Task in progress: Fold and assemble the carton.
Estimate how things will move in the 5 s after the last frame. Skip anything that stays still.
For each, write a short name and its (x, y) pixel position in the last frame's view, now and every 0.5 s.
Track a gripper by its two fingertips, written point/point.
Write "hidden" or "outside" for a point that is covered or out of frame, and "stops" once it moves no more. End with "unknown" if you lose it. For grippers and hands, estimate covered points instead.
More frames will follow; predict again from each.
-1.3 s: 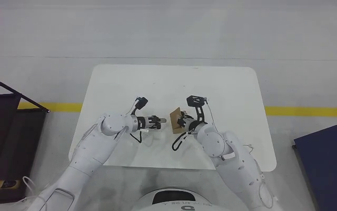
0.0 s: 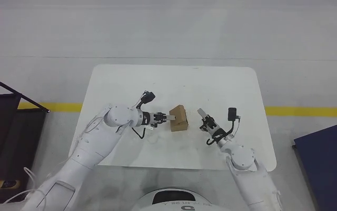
left gripper: (175, 118)/(174, 119) (177, 120)/(176, 121) (179, 119)/(178, 120) (179, 118)/(178, 119) (179, 118)/(178, 119) (179, 118)/(178, 119) (179, 119)/(178, 120) (179, 120)/(178, 121) (178, 120)/(178, 121) (178, 119)/(177, 120) (170, 103)/(170, 105)
right gripper: (199, 110)/(200, 109) (190, 113)/(191, 112) (190, 116)/(191, 115) (186, 118)/(187, 117) (186, 118)/(187, 117) (185, 120)/(186, 119) (185, 120)/(186, 119) (185, 118)/(186, 117) (185, 117)/(186, 116) (185, 116)/(186, 115) (184, 109)/(185, 107)

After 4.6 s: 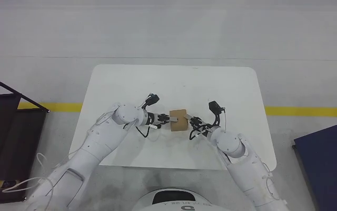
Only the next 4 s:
left gripper: (177, 119)/(177, 120) (168, 99)/(168, 101) (135, 78)/(135, 80) stops
right gripper: (185, 116)/(186, 115) (183, 107)/(184, 105) (175, 116)/(176, 114) (175, 119)/(176, 117) (176, 117)/(177, 116) (176, 119)/(177, 118) (198, 115)/(199, 113) (202, 105)/(203, 103) (199, 98)/(200, 97)

